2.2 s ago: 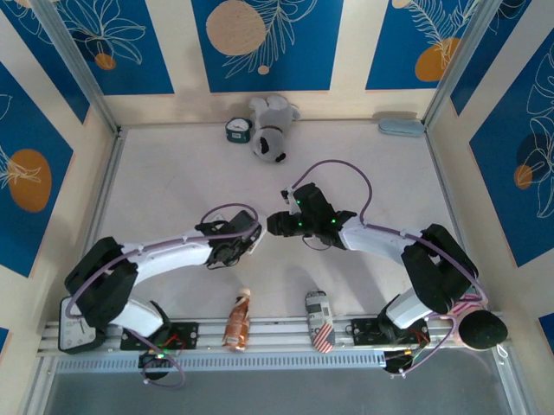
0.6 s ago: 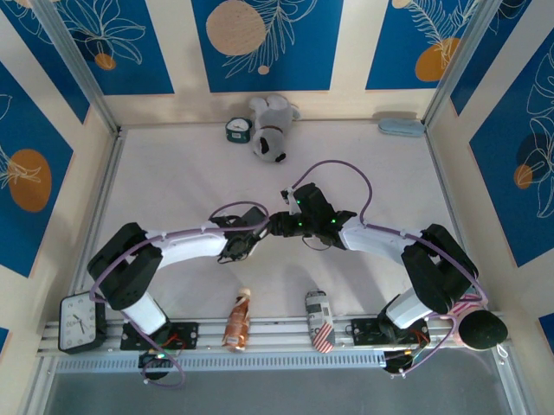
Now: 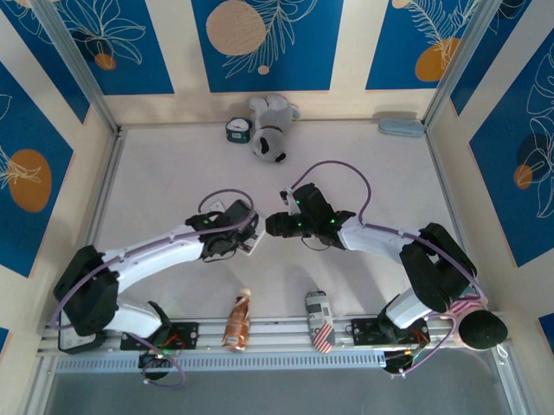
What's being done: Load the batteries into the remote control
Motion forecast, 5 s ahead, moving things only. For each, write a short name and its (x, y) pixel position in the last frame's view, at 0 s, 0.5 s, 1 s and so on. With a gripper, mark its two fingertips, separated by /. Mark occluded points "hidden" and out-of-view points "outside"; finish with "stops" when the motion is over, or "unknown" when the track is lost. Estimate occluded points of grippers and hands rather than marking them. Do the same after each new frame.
robot's left gripper: (227, 239)/(244, 228) (197, 235)/(224, 221) (192, 238)/(217, 225) (190, 243)/(214, 231) (191, 244)/(215, 232) (192, 243)/(216, 231) (192, 243)/(217, 231) (194, 242)/(218, 231) (196, 243)/(219, 231) stops
robot's right gripper: (267, 225)/(276, 224) (248, 244)/(267, 245) (232, 242)/(255, 248) (234, 241)/(258, 249) (235, 241)/(257, 248) (237, 240)/(257, 247) (239, 241)/(256, 247) (239, 242)/(256, 247) (235, 242)/(257, 247) (236, 244)/(256, 247) (238, 245)/(256, 248)

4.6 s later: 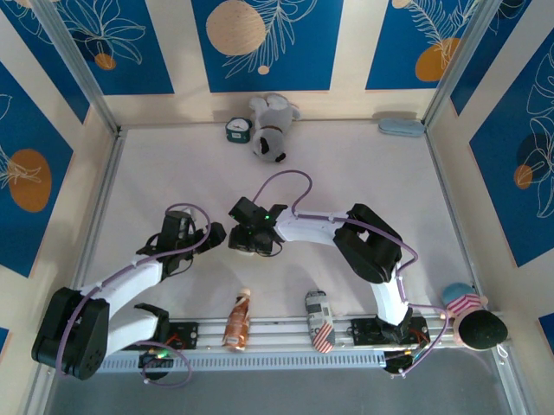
robot's left gripper: (199, 242)/(221, 231) (199, 242)/(221, 231) (198, 242)/(221, 231) (210, 239)/(219, 235) (229, 223)/(229, 223) (242, 216)/(242, 216) stops

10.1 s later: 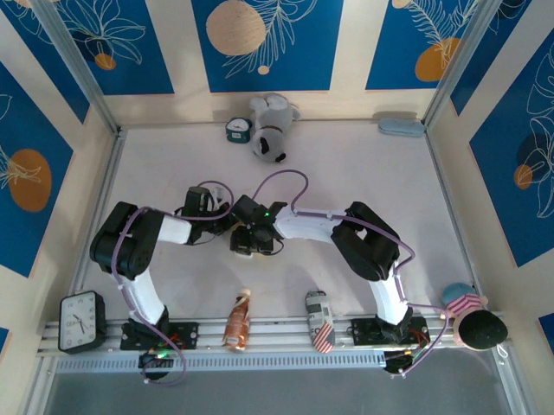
robot's left gripper: (243, 217)/(244, 217) (243, 217)/(244, 217) (244, 217)/(244, 217) (243, 218)/(246, 215) (231, 232)/(241, 226) (234, 248)/(245, 243) (247, 257)/(258, 254) stops
robot's right gripper: (239, 248)/(257, 249) (241, 249)/(257, 249) (240, 249)/(258, 249) (245, 249)/(267, 248) (277, 239)/(300, 239) (279, 235)/(295, 236) (270, 243)/(282, 244) (268, 249)/(278, 250) (265, 248)/(275, 249) (261, 246)/(271, 247) (260, 247)/(267, 248)

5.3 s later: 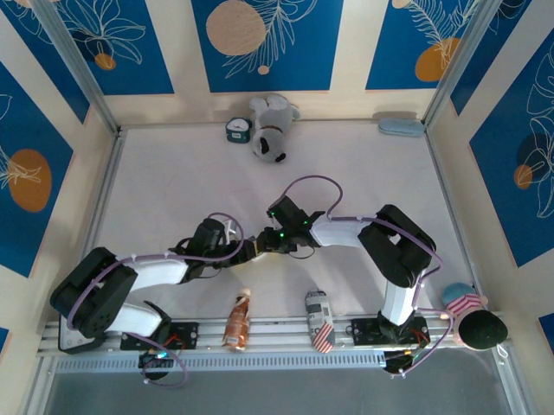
white battery cover: hidden hidden hidden (307, 233) (304, 241) (302, 245) (302, 246) (302, 246) hidden hidden hidden
robot's left gripper: (247, 254)/(256, 251) (251, 253)/(260, 250) (252, 254)/(265, 249) (240, 251)/(258, 246) (240, 251)/(255, 248) (264, 238)/(264, 238) (268, 244)/(268, 244) (270, 245)/(270, 245) (264, 243)/(270, 243) (248, 229)/(264, 228) (241, 236)/(259, 235)
robot's right gripper: (259, 247)/(268, 247) (279, 226)/(294, 226) (298, 207)/(316, 208) (296, 216)/(313, 216) (290, 233)/(307, 232) (294, 238)/(312, 237) (295, 238)/(313, 238) (296, 238)/(313, 238) (294, 237)/(312, 238) (286, 250)/(304, 247) (285, 253)/(302, 246)

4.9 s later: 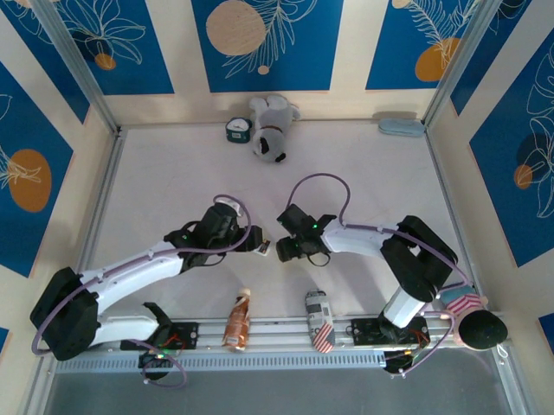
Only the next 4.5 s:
robot's left gripper: (242, 235)/(260, 234) (241, 236)/(258, 235) (240, 237)/(257, 236) (224, 247)/(244, 243) (233, 248)/(238, 246) (235, 247)/(241, 245) (233, 241)/(247, 237) (220, 237)/(242, 230) (212, 241)/(236, 231) (206, 242)/(231, 231)
robot's right gripper: (284, 252)/(303, 246) (285, 254)/(302, 247) (289, 253)/(302, 247) (278, 260)/(289, 251) (268, 254)/(278, 244) (268, 252)/(278, 242) (263, 253)/(273, 243) stops

